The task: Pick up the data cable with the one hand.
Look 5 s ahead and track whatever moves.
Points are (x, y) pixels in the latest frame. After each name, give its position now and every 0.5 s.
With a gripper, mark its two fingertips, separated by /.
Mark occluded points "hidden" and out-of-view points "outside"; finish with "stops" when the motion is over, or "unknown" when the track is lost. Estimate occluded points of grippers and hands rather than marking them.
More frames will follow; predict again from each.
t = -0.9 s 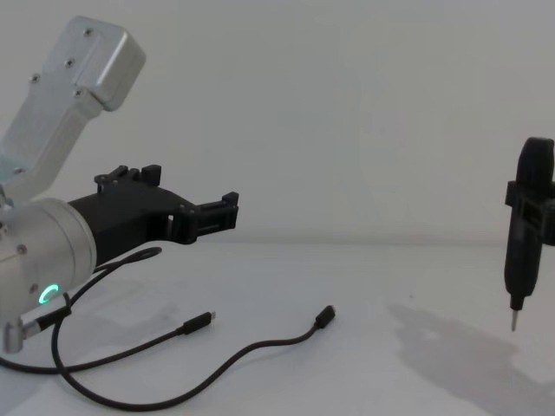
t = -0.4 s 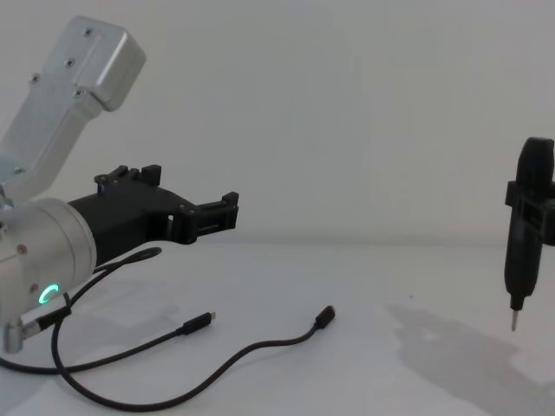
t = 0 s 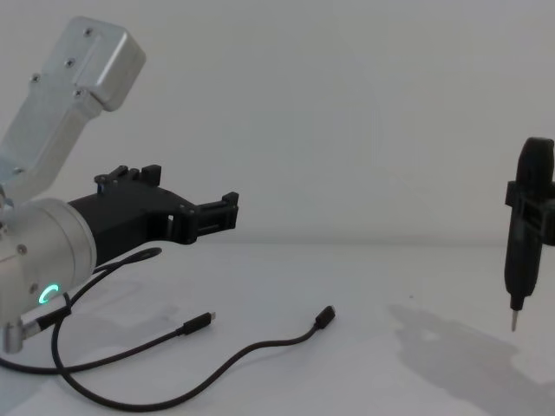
black voltage tester pen: (528, 222) (528, 222) (528, 222) (528, 222) (521, 218) (492, 192) (480, 187) (468, 182) (460, 184) (449, 190) (441, 192)
left gripper: (233, 207)/(154, 177) (233, 207)/(154, 177) (235, 208)/(156, 178) (259, 217)/(186, 191) (297, 245)/(229, 220) (317, 288)/(253, 258) (312, 318)/(248, 284) (307, 348)/(243, 310) (301, 364)/(243, 327) (288, 364)/(252, 338) (278, 360)/(258, 344)
right gripper: (510, 194)/(543, 191) (510, 194)/(543, 191) (510, 194)/(543, 191) (510, 194)/(543, 191) (503, 189)/(538, 187) (477, 165)/(511, 165) (465, 159)/(498, 160) (454, 154)/(486, 155) (447, 156)/(479, 158) (436, 162)/(468, 164) (428, 165)/(459, 166)

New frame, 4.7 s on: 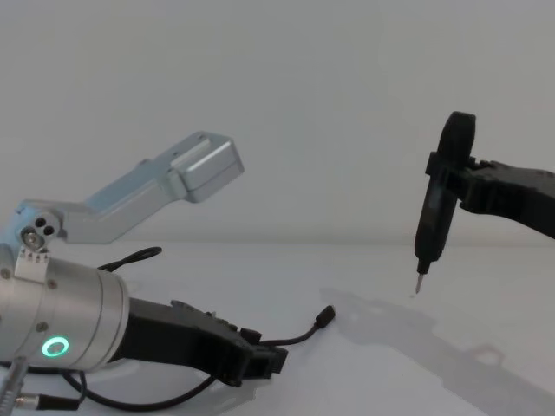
black data cable: (156, 345) (158, 347) (160, 348) (164, 351) (170, 355) stops
black voltage tester pen: (443, 192) (440, 193) (437, 194) (427, 202) (415, 211) (401, 217) (388, 220) (378, 225) (376, 231) stops
left gripper: (282, 361)/(257, 342) (276, 359)/(259, 345) (269, 356)/(262, 348) (274, 358)/(269, 351) (281, 362)/(276, 355) (286, 364)/(280, 357) stops
right gripper: (430, 164)/(461, 166) (427, 166)/(458, 167) (424, 169)/(454, 169) (413, 176)/(443, 176) (401, 186)/(431, 185) (387, 193)/(417, 190) (373, 196)/(402, 194) (364, 201)/(392, 199) (361, 207)/(390, 204) stops

